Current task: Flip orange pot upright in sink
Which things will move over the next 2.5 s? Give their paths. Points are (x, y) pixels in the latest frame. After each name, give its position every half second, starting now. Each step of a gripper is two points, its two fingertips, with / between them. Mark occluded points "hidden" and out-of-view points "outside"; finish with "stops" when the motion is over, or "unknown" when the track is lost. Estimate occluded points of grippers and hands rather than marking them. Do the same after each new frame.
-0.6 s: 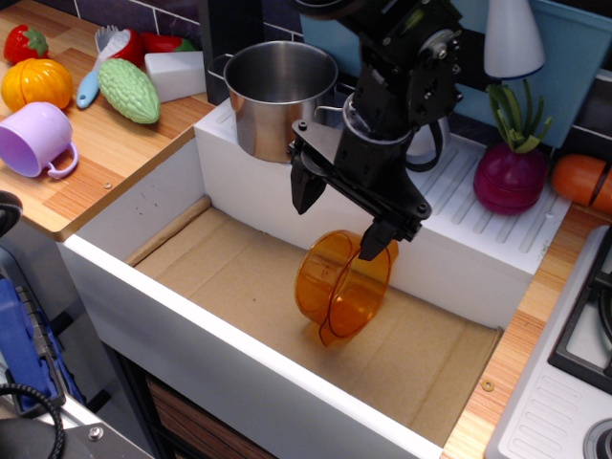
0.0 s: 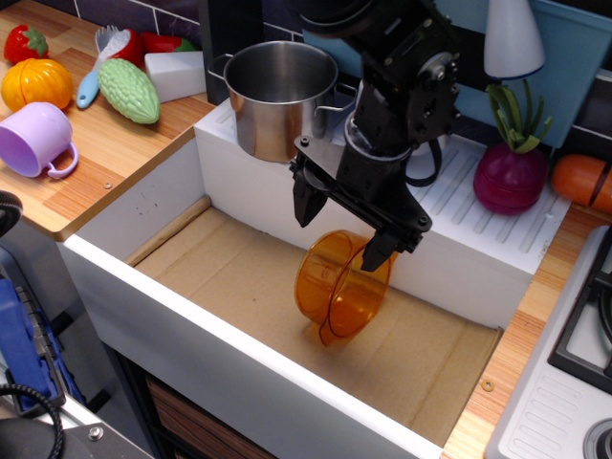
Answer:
orange transparent pot: (344, 285) (344, 285) (355, 284) (360, 287) (337, 301) (318, 312)
black gripper: (303, 226)/(368, 270) (311, 255)/(373, 298) (311, 262)/(352, 293) (304, 268)/(321, 282) (278, 283)/(294, 294) (258, 293)/(276, 305)

